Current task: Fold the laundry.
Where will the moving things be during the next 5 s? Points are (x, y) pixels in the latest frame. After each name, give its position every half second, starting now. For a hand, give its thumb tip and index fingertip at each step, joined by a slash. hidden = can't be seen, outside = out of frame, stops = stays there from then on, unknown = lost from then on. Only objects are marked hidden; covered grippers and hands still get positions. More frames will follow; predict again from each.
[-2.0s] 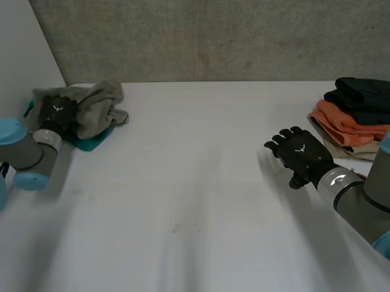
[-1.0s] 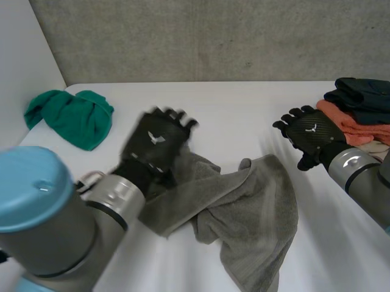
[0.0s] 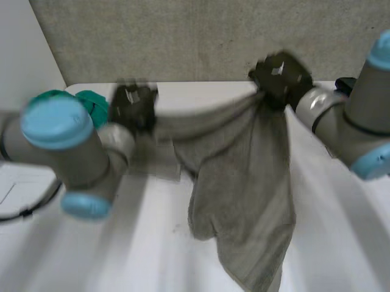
grey towel: (229, 176) (204, 129) (180, 176) (181, 176) (182, 175) (182, 174) (183, 171) (207, 155) (232, 142) (258, 129) (269, 122)
left robot hand: (149, 129)/(154, 106) (128, 116)/(134, 94) (123, 184)/(133, 141) (109, 186)/(118, 152) (94, 188)/(102, 162) (83, 190)/(90, 170) (80, 187)/(87, 166) (61, 147)/(68, 126) (95, 142)/(103, 114) (164, 158)/(173, 121) (192, 147)/(200, 108)
right robot hand: (268, 105)/(255, 82) (282, 140)/(263, 119) (256, 208)/(239, 191) (258, 200)/(235, 175) (260, 192)/(231, 158) (257, 184)/(227, 149) (245, 173)/(230, 161) (330, 131)/(310, 115) (353, 97)/(336, 77) (336, 67)/(325, 45) (335, 56)/(326, 33)

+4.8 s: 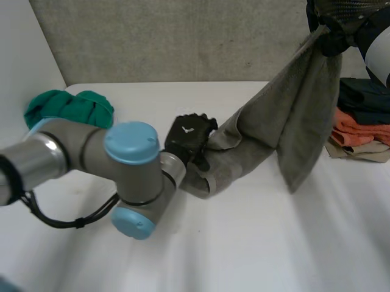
grey towel: (274, 122) (261, 123) (238, 119) (213, 83) (211, 62) (205, 109) (208, 132) (211, 155) (213, 169) (225, 170) (259, 176)
left robot hand: (206, 169)/(215, 125) (171, 115)/(179, 84) (109, 58)/(114, 39) outside outside (103, 114)/(106, 98) (106, 130)/(111, 103) (109, 147)/(116, 107) (110, 157)/(120, 106) (114, 159)/(126, 100) (118, 158)/(130, 94)
right robot hand: (326, 50)/(318, 26) (349, 66)/(338, 45) (375, 72)/(364, 50) outside outside (301, 110)/(296, 91) (304, 118)/(294, 92) (306, 125)/(293, 92) (318, 153)/(301, 116) (353, 181)/(337, 154) (389, 146)/(385, 129)

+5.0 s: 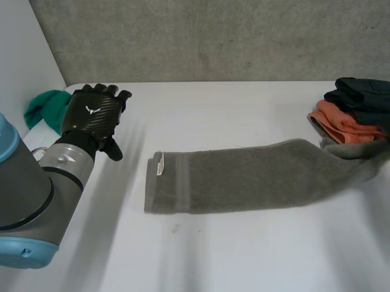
grey towel: (259, 176) (201, 175) (213, 181) (200, 190) (192, 195) (193, 195) (191, 195) (185, 188) (228, 161) (306, 125) (367, 95)
left robot hand: (118, 158)/(130, 94) (110, 159)/(121, 92) (149, 172)/(165, 110) (159, 174)/(171, 109) (162, 183)/(171, 119) (157, 204)/(163, 146) (185, 170)/(217, 102) (197, 174)/(238, 103) (200, 163)/(241, 90) (207, 145)/(247, 68) (216, 131)/(255, 49)
right robot hand: (389, 146)/(385, 129) (171, 226)/(138, 200) (288, 190)/(274, 172) (245, 182)/(225, 138) (223, 181)/(198, 126) (235, 190)/(204, 147) (226, 216)/(192, 168) (212, 216)/(188, 183) outside outside outside

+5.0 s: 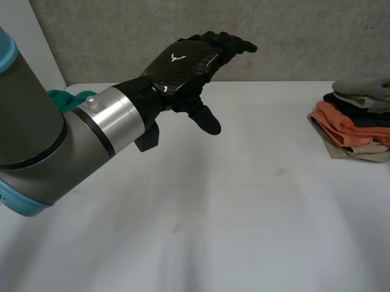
green towel: (72, 117) (72, 117) (72, 117) (72, 114) (76, 113) (79, 113) (79, 112) (96, 109) (181, 129) (239, 202) (236, 181)
left robot hand: (216, 131)/(255, 49) outside (54, 112)/(58, 59) (86, 130)/(91, 108) (122, 124)/(130, 81) (138, 122)/(149, 68) (92, 129)/(98, 101) (109, 118)/(117, 97) (173, 104)/(188, 68) (190, 205)/(210, 156) (151, 181)/(164, 143)
right robot hand: outside outside (280, 159)/(255, 108) (278, 201)/(252, 152) (290, 192)/(266, 143) (299, 187)/(276, 138) (297, 196)/(274, 149) (298, 197)/(275, 150) (305, 189)/(283, 141) (309, 201)/(281, 152) (298, 195)/(268, 154)

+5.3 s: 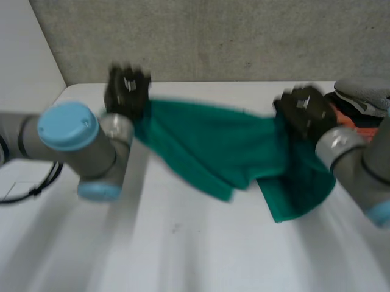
green towel: (235, 152) (213, 173) (216, 186) (206, 121) (197, 82) (200, 155) (200, 149) (212, 126) (217, 103) (209, 82) (208, 159)
left robot hand: (143, 116)/(148, 94) (145, 75)/(153, 54) (148, 80)/(159, 46) (118, 50)/(127, 22) (101, 86)/(112, 60) (116, 189)/(130, 153) (89, 183)/(97, 156) (59, 110)/(64, 91) (78, 69)/(84, 50) (80, 89)/(87, 68) (94, 172)/(105, 150)
right robot hand: (291, 135)/(277, 109) (247, 245)/(202, 192) (252, 167)/(226, 124) (272, 96)/(261, 76) (303, 88)/(293, 67) (290, 178)/(275, 158) (305, 166)/(288, 146) (349, 107)/(330, 86) (344, 64)/(331, 48) (333, 84)/(322, 68) (310, 169)/(293, 154)

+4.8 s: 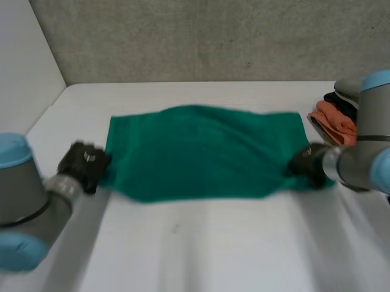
green towel: (207, 155) (210, 166) (212, 163) (213, 161) (216, 161) (223, 162) (228, 163) (223, 168) (219, 173) (210, 179) (196, 185)
left robot hand: (96, 186)/(108, 162) (91, 152)/(101, 131) (107, 147)/(119, 108) (120, 148)/(134, 97) (127, 155)/(139, 101) (128, 156)/(140, 100) (131, 157)/(142, 99) (136, 154)/(149, 94) (142, 150)/(156, 88) (151, 152)/(165, 88) (167, 160)/(177, 95)
right robot hand: (310, 181)/(292, 167) (310, 151)/(296, 136) (314, 158)/(297, 125) (326, 169)/(311, 134) (344, 177)/(334, 155) (352, 174)/(341, 153) (353, 172)/(342, 152) (330, 173)/(318, 151) (307, 173)/(294, 150) (275, 174)/(257, 142) (228, 175)/(202, 123)

